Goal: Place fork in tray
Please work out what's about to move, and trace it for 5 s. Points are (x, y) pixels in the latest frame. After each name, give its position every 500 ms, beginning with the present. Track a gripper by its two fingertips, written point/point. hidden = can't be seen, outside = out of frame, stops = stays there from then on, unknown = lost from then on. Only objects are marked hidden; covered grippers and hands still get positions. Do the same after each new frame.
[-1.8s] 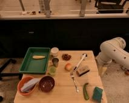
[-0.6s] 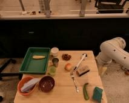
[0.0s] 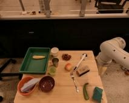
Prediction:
robot's right gripper: (100, 74)/(96, 60) (95, 75)/(96, 60) (90, 77)/(94, 65) (87, 80)/(93, 69) (87, 80)/(93, 69) (82, 79)/(91, 71) (76, 81)/(87, 74) (72, 83)/(83, 76) (70, 83)/(81, 77) (68, 84)/(79, 78) (71, 83)/(77, 80)

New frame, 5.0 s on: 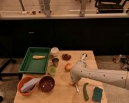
silver metal fork: (74, 82) (74, 81) (74, 81) (73, 79) (72, 76) (70, 74) (70, 73) (67, 73) (56, 72) (44, 71) (35, 69)
robot's right gripper: (71, 83)/(77, 80) (72, 82)/(75, 80) (72, 82)/(76, 80) (73, 79)/(76, 77) (71, 76)/(74, 73) (69, 75)/(71, 71) (69, 75)/(71, 71) (66, 75)/(68, 71) (54, 75)/(56, 70) (44, 73)/(45, 68) (36, 71)/(37, 67)

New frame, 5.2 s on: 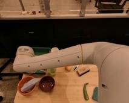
silver metal fork: (33, 69) (33, 69) (33, 68) (32, 67) (30, 65) (28, 64) (25, 64) (26, 64) (28, 65) (30, 65) (31, 65)
robot's right gripper: (34, 71)/(35, 66) (34, 71)/(36, 66) (34, 71)/(35, 66) (32, 68)/(33, 64) (31, 67)/(32, 63) (28, 65)/(29, 61) (26, 65)/(27, 61) (26, 65)/(27, 62) (28, 66)/(29, 63) (29, 65)/(30, 62) (30, 65)/(31, 63)

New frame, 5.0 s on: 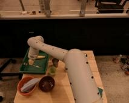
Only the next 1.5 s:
silver metal fork: (31, 65) (33, 65) (34, 65) (35, 65)
robot's right gripper: (30, 65)/(31, 63) (32, 65)/(33, 62) (33, 65)/(35, 62) (32, 67)/(36, 60)

